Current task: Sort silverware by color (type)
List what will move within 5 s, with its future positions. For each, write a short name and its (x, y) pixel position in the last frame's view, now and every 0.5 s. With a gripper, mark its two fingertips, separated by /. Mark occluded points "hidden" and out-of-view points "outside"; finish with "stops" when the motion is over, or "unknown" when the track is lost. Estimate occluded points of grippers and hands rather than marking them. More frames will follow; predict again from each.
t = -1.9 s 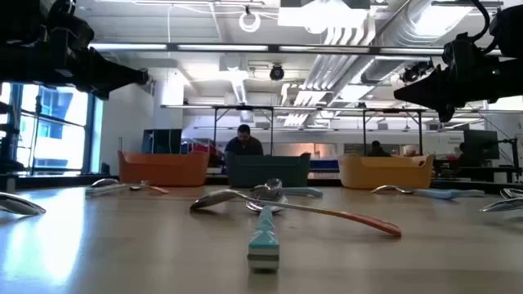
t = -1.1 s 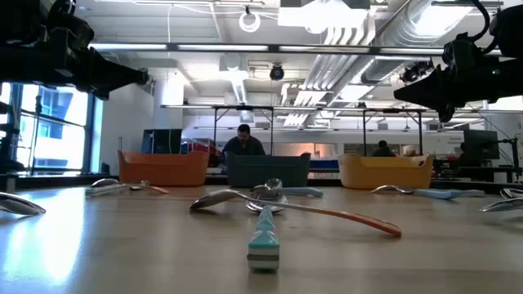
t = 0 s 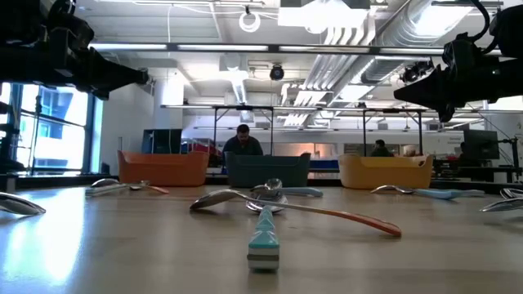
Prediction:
grey-handled spoon: (430, 191) (430, 191) (430, 191) (430, 191) (430, 191) (430, 191) (430, 191) (428, 191) (424, 190) (418, 189) (413, 189)
robot's right gripper: (394, 97)/(394, 97) (394, 97)/(394, 97) (397, 60)/(397, 60) (387, 39)/(387, 40) (343, 80)/(343, 80) (370, 115)/(374, 116) (393, 170)/(394, 169) (396, 190)/(395, 187) (388, 191)/(387, 188) (384, 185)/(383, 184) (370, 167)/(370, 166)

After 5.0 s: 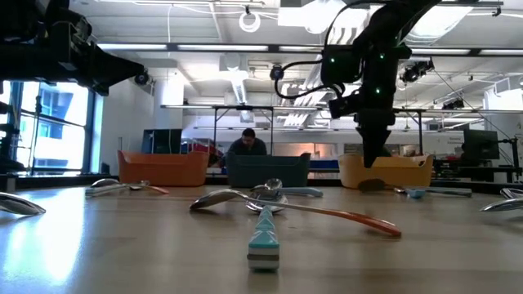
grey-handled spoon: (413, 189) (413, 189) (409, 188) (409, 188) (410, 188) (411, 188) (408, 180) (354, 139) (291, 127) (266, 148) (266, 159)
robot's right gripper: (370, 167)/(370, 166) (396, 184)/(397, 180) (388, 188)/(389, 185) (389, 180)/(390, 176) (390, 187)/(385, 185) (385, 189)/(382, 188) (384, 187)/(384, 187) (336, 134)/(336, 134) (267, 117)/(267, 117) (258, 149)/(258, 149) (256, 157)/(256, 157)

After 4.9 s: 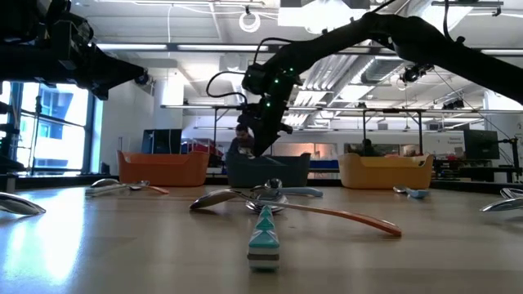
robot's left gripper: (145, 73)/(145, 73) (145, 73)/(145, 73) (146, 78)/(146, 78) (145, 81)/(145, 81) (139, 79)/(139, 79) (141, 68)/(140, 68) (157, 79)/(153, 70) (163, 108)/(160, 104) (157, 160)/(147, 160) (147, 188)/(133, 191) (141, 187)/(140, 188)
robot's right gripper: (257, 156)/(257, 156) (255, 162)/(257, 162) (262, 137)/(264, 137) (244, 102)/(244, 102) (304, 78)/(304, 78) (317, 80)/(317, 80) (315, 73)/(315, 73) (318, 91)/(318, 91) (316, 82)/(316, 82) stops

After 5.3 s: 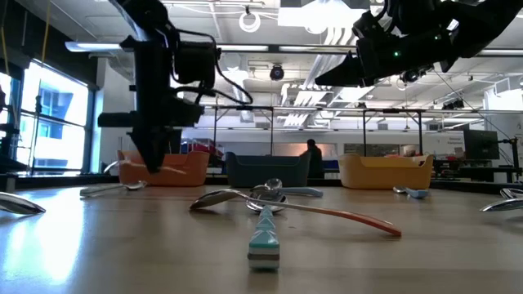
red-handled spoon: (145, 167) (173, 136) (169, 141) (170, 162) hidden hidden hidden hidden hidden hidden hidden
blue-handled spoon: (288, 191) (288, 191) (288, 191) (288, 191) (288, 191) (288, 191) (288, 191) (288, 191) (289, 187) (295, 167) (301, 147)
robot's left gripper: (157, 168)/(156, 168) (180, 137)/(180, 137) (170, 143)/(170, 143) (169, 166)/(169, 166) (172, 168)/(168, 169) (189, 144)/(189, 145) (192, 110)/(192, 110) (184, 76)/(184, 76) (174, 65)/(174, 65) (173, 77)/(173, 77) (173, 77)/(173, 77)
robot's right gripper: (315, 82)/(315, 82) (316, 86)/(316, 86) (316, 84)/(316, 84) (317, 85)/(317, 85) (316, 82)/(316, 82) (316, 85)/(316, 85) (309, 101)/(309, 101) (296, 146)/(303, 150) (283, 167)/(293, 170) (283, 193)/(289, 193) (292, 184)/(294, 184)

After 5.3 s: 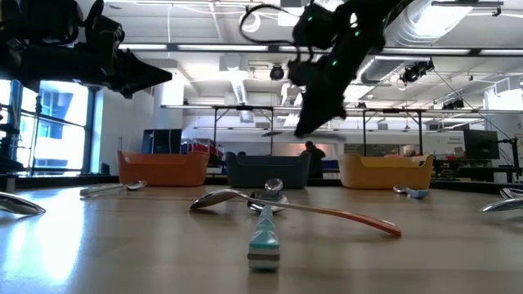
blue-handled spoon: (305, 135) (370, 140) hidden hidden hidden hidden hidden hidden hidden hidden hidden
robot's left gripper: (173, 77)/(173, 77) (173, 76)/(173, 76) (173, 75)/(173, 75) (173, 78)/(173, 78) (172, 85)/(172, 85) (170, 90)/(170, 90) (161, 73)/(161, 73) (121, 94)/(121, 94) (56, 118)/(46, 109) outside outside
robot's right gripper: (302, 136)/(303, 137) (372, 137)/(373, 137) (384, 171)/(384, 171) (382, 183)/(383, 182) (362, 128)/(363, 128) (317, 95)/(317, 95) (312, 75)/(312, 75) (312, 77)/(312, 77) (316, 80)/(316, 80) (321, 84)/(321, 84) (322, 85)/(322, 85)

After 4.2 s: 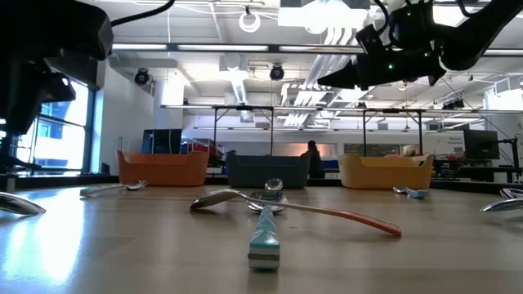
grey-handled spoon: (15, 203) (16, 203) (17, 202) (19, 202) (23, 198) (36, 183) (92, 132) (202, 113) (234, 124) (266, 134) (270, 141)
robot's left gripper: (22, 134)/(3, 121) outside outside outside outside outside (124, 134)/(124, 134) (227, 108)/(227, 108) (264, 121)/(264, 121) (274, 128)/(274, 128) (276, 141)/(276, 141)

